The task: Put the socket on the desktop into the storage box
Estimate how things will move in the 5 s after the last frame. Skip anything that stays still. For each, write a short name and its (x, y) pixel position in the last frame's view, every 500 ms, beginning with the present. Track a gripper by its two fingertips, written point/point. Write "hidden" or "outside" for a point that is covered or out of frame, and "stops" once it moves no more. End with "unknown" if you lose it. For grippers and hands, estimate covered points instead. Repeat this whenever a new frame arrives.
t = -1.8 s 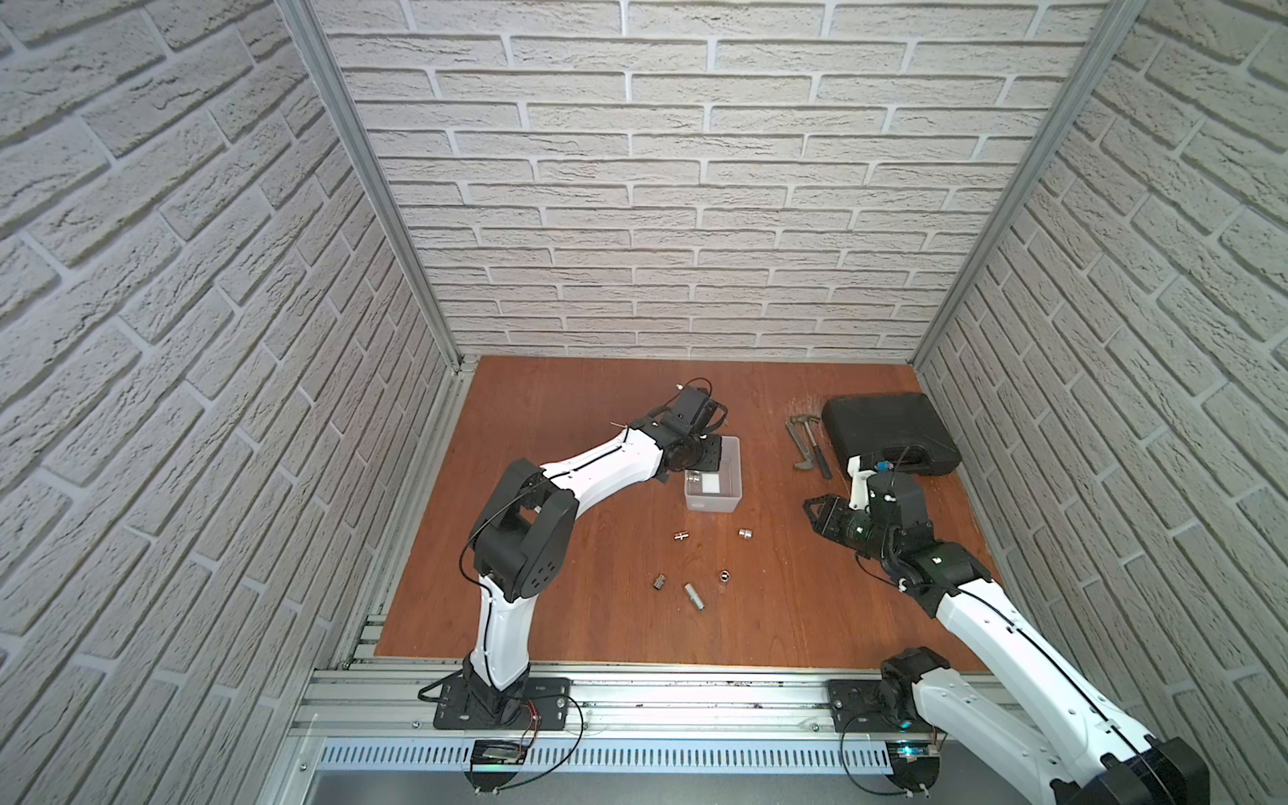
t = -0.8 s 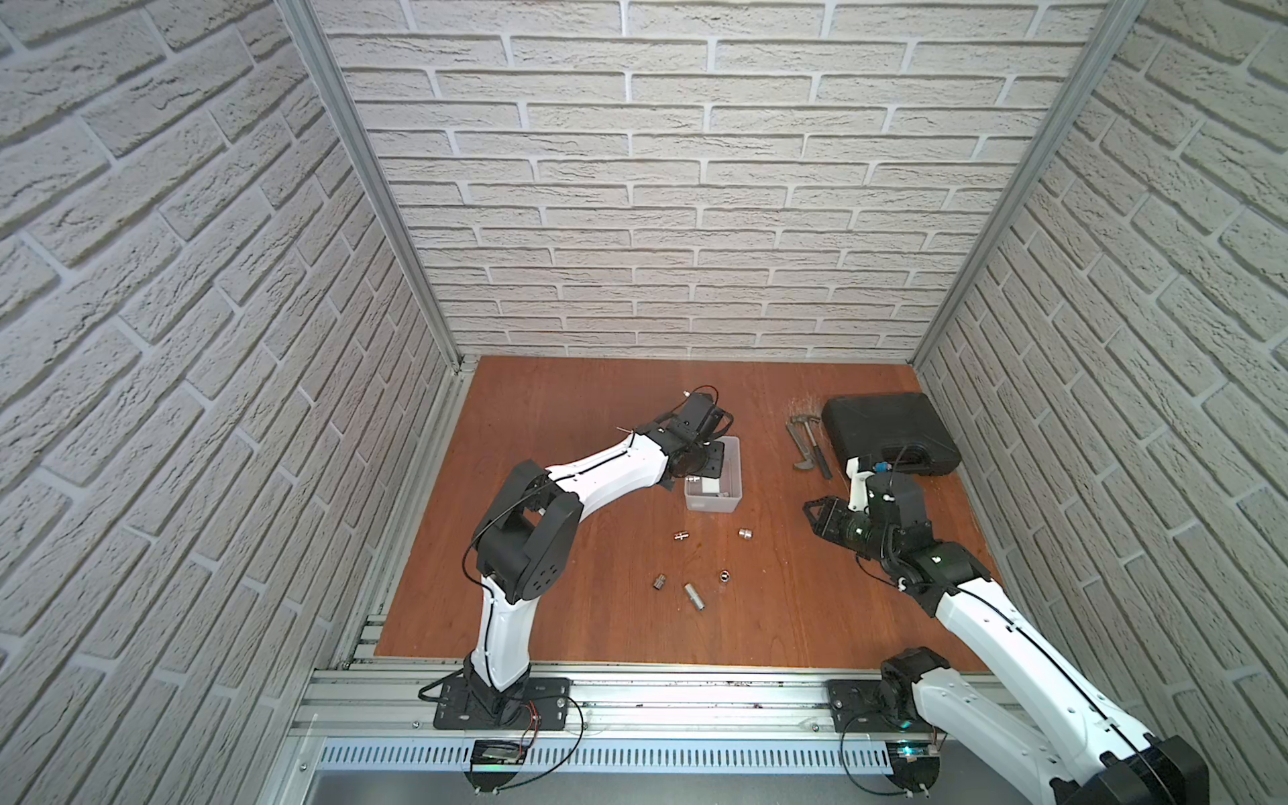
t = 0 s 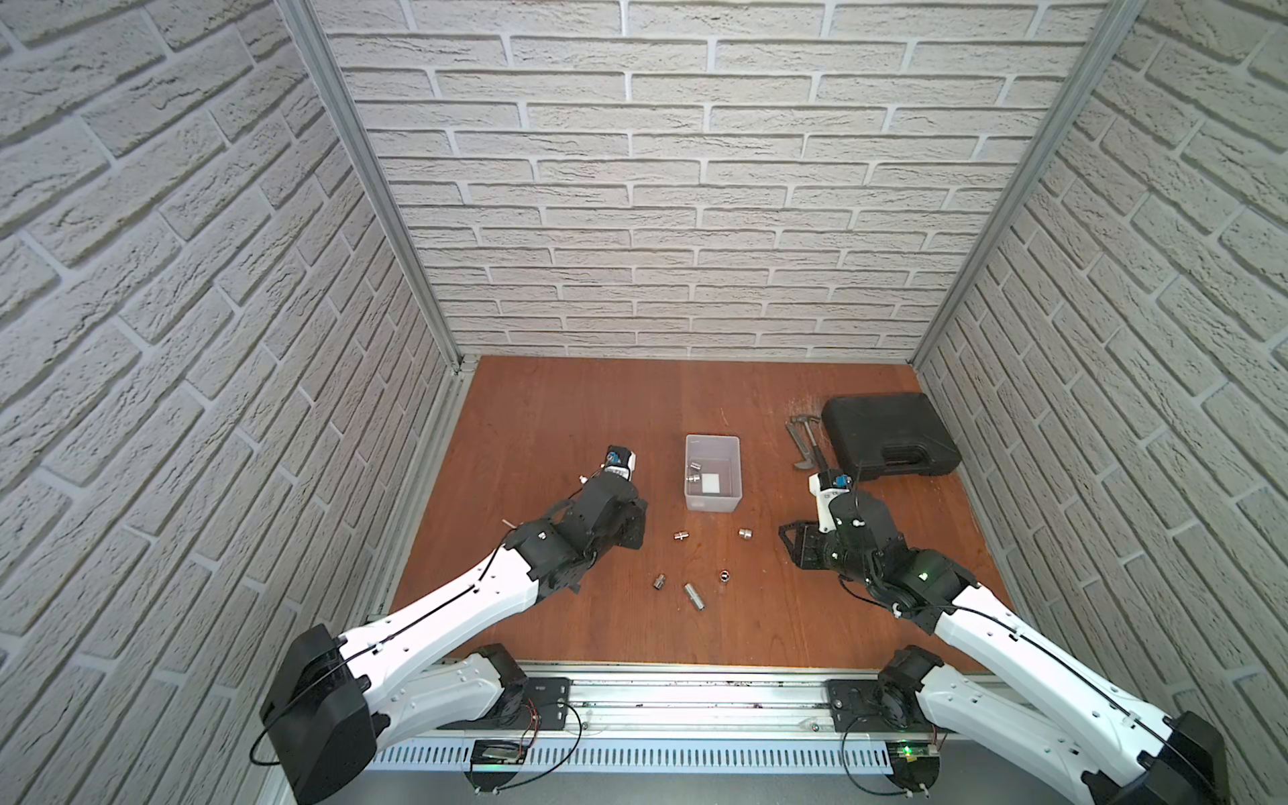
robot's left gripper: (624, 502)/(647, 504) (613, 528)/(634, 528) (618, 528)/(639, 528) (618, 528)/(639, 527) (618, 529)/(639, 529) stops
robot's right gripper: (780, 531)/(796, 532) (757, 555)/(774, 554) (736, 538)/(760, 537) (737, 532)/(760, 533) (736, 535)/(757, 535) (737, 529)/(754, 530) (742, 530)/(753, 531) (750, 523)/(762, 523) (751, 515)/(763, 515) (752, 515)/(763, 516) (751, 504)/(762, 505)

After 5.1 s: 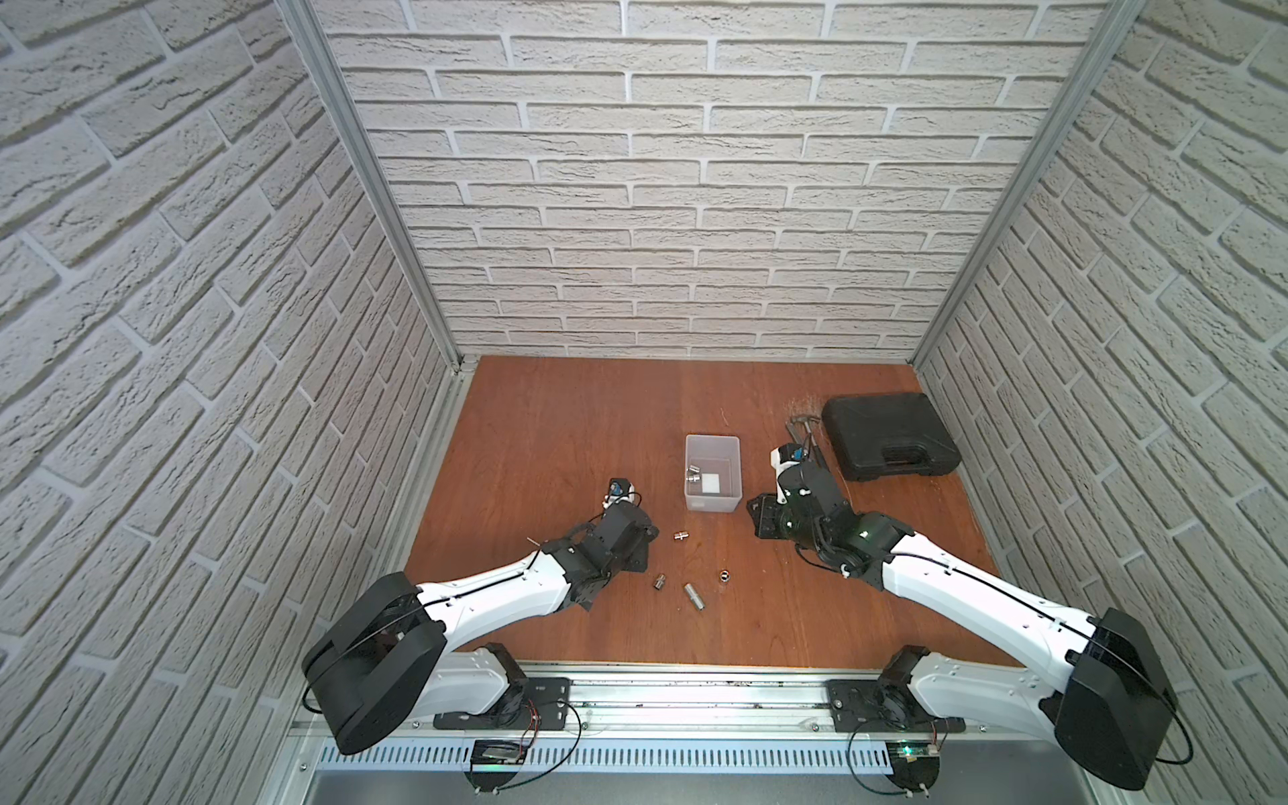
robot's left gripper: (625, 536)/(644, 536) (625, 534)/(645, 533) (625, 533)/(645, 532) (624, 533)/(644, 532) (622, 533)/(642, 532) (623, 531)/(643, 530) (624, 529)/(644, 529) (624, 527)/(644, 527) (624, 527)/(645, 526) (648, 537)/(675, 538) (663, 529)/(689, 528)
robot's right gripper: (749, 504)/(760, 505) (742, 503)/(753, 504) (739, 501)/(749, 501) (732, 494)/(743, 495) (723, 487)/(733, 488) (721, 478)/(732, 479) (712, 472)/(722, 473) (709, 474)/(719, 475) (707, 464)/(724, 465) (752, 498)/(769, 498) (758, 502)/(774, 503)

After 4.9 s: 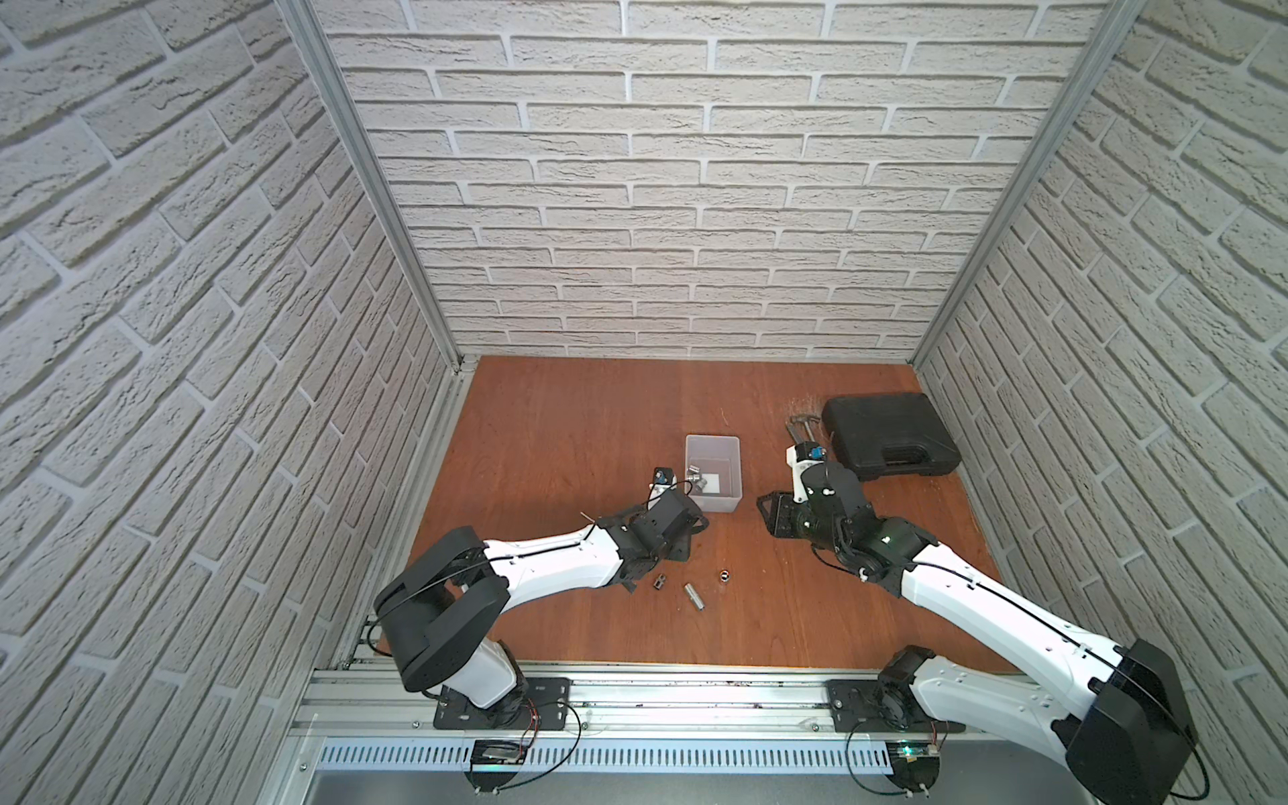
robot's left gripper: (661, 529)/(687, 529) (663, 537)/(687, 535) (670, 538)/(693, 536) (672, 538)/(693, 536) (674, 537)/(694, 535) (674, 537)/(694, 535) (676, 535)/(691, 534) (675, 537)/(684, 536) (671, 540)/(680, 540) (679, 520)/(688, 521) (684, 484)/(693, 485)
robot's right gripper: (758, 502)/(774, 502) (760, 504)/(777, 506) (764, 511)/(781, 513) (766, 512)/(782, 515) (768, 513)/(784, 516) (769, 513)/(784, 515) (770, 511)/(784, 514) (773, 510)/(787, 512) (775, 510)/(788, 513) (777, 520)/(790, 524) (775, 522)/(788, 525)

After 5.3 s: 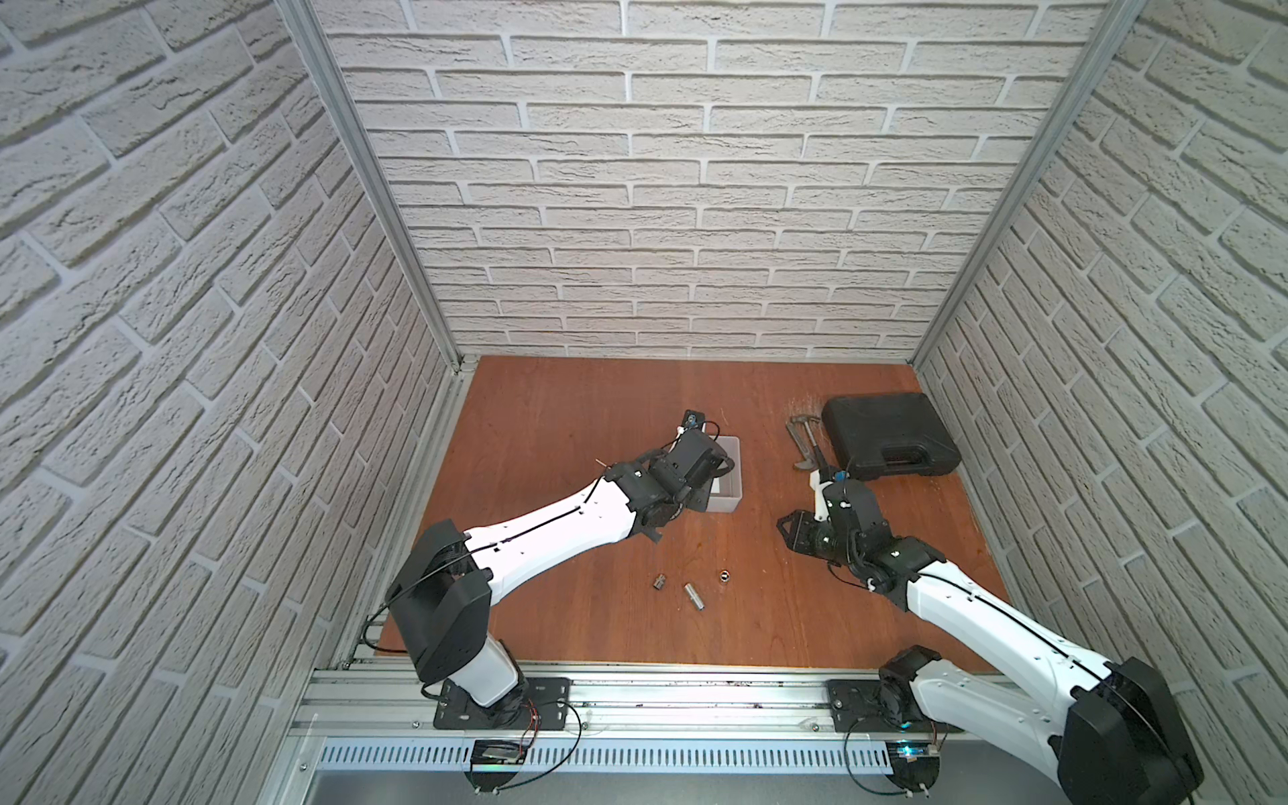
robot's left gripper: (686, 472)/(695, 474) (710, 456)/(719, 458) (710, 457)/(718, 458) (707, 463)/(715, 463) (700, 458)/(722, 460) (691, 469)/(716, 475) (630, 527)/(656, 528) stops
robot's right gripper: (778, 524)/(791, 527) (783, 522)/(795, 526) (784, 521)/(797, 525) (783, 521)/(796, 526) (781, 521)/(795, 525) (774, 522)/(790, 527) (757, 547)/(774, 547) (754, 575)/(773, 572) (734, 583)/(752, 579) (719, 571)/(738, 567) (714, 577)/(731, 572)

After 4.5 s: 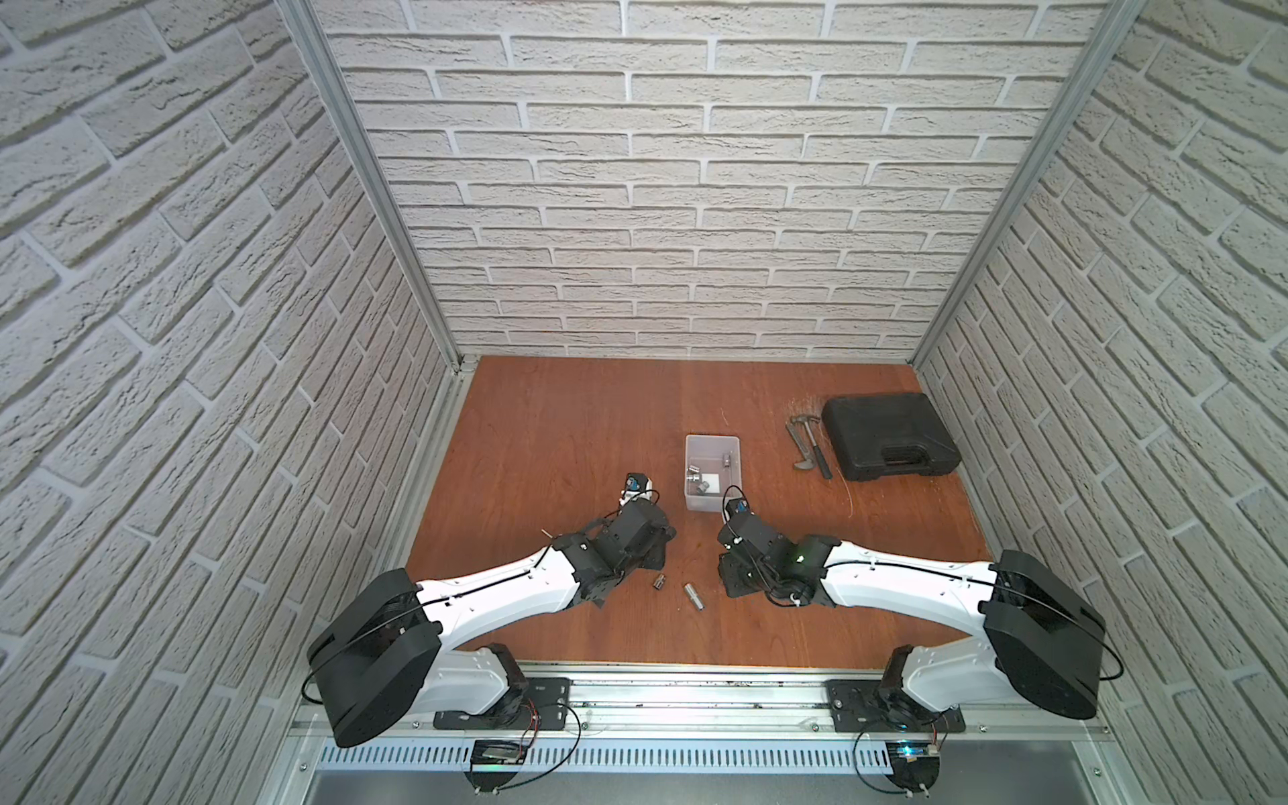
robot's right gripper: (719, 571)/(738, 567) (714, 577)/(731, 572) (717, 578)/(731, 575) (720, 577)/(728, 575) (718, 573)/(727, 570) (721, 559)/(730, 557) (733, 543)/(741, 543) (735, 506)/(742, 507) (728, 492)/(735, 493) (723, 481)/(731, 482) (717, 470)/(724, 472)

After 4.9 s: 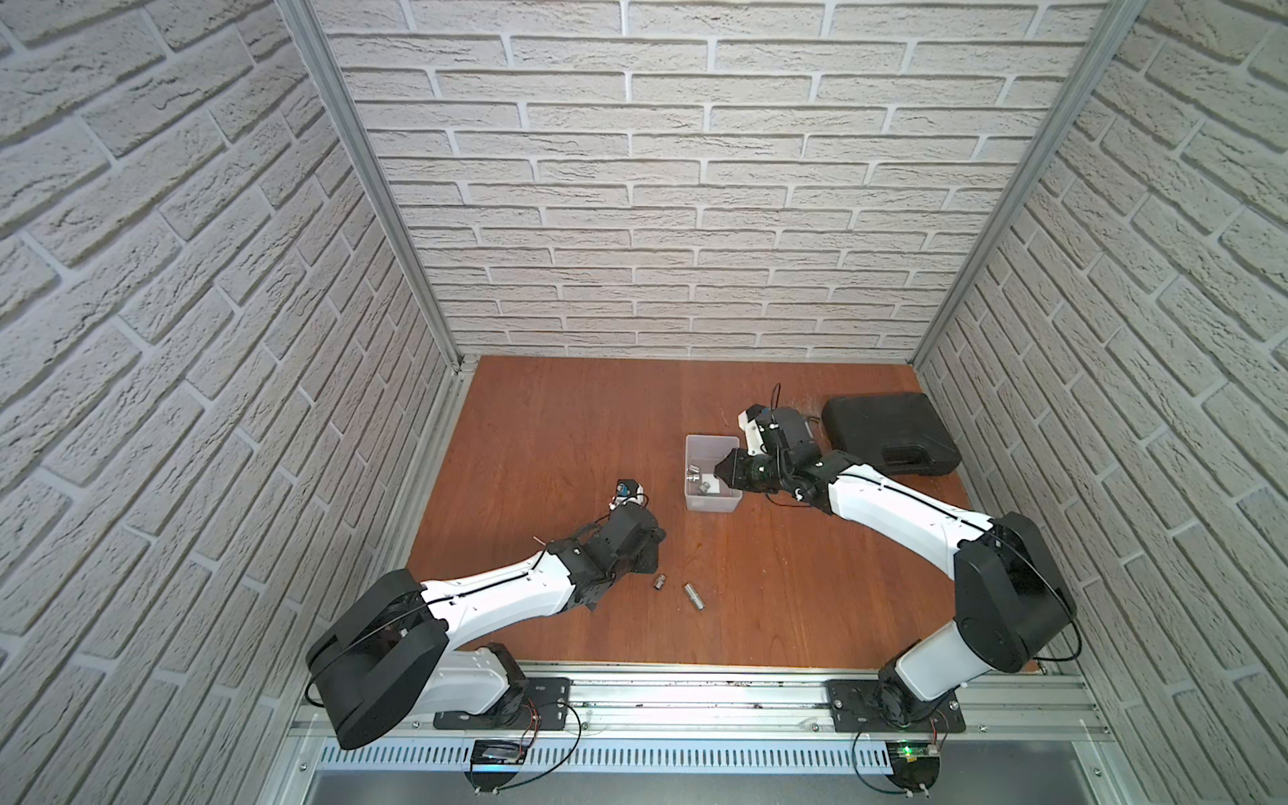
robot's left gripper: (634, 538)/(658, 537) (634, 535)/(658, 533) (639, 531)/(662, 530) (641, 525)/(664, 524) (638, 528)/(661, 527) (634, 532)/(658, 531) (633, 534)/(657, 532) (644, 552)/(668, 553) (651, 572)/(673, 576) (650, 581)/(666, 585) (653, 581)/(662, 583)
robot's right gripper: (717, 469)/(725, 470) (715, 463)/(722, 464) (714, 465)/(722, 466) (716, 468)/(723, 469) (711, 462)/(719, 462) (706, 458)/(717, 459) (703, 451)/(722, 451) (741, 493)/(759, 493) (762, 504)/(780, 504) stops

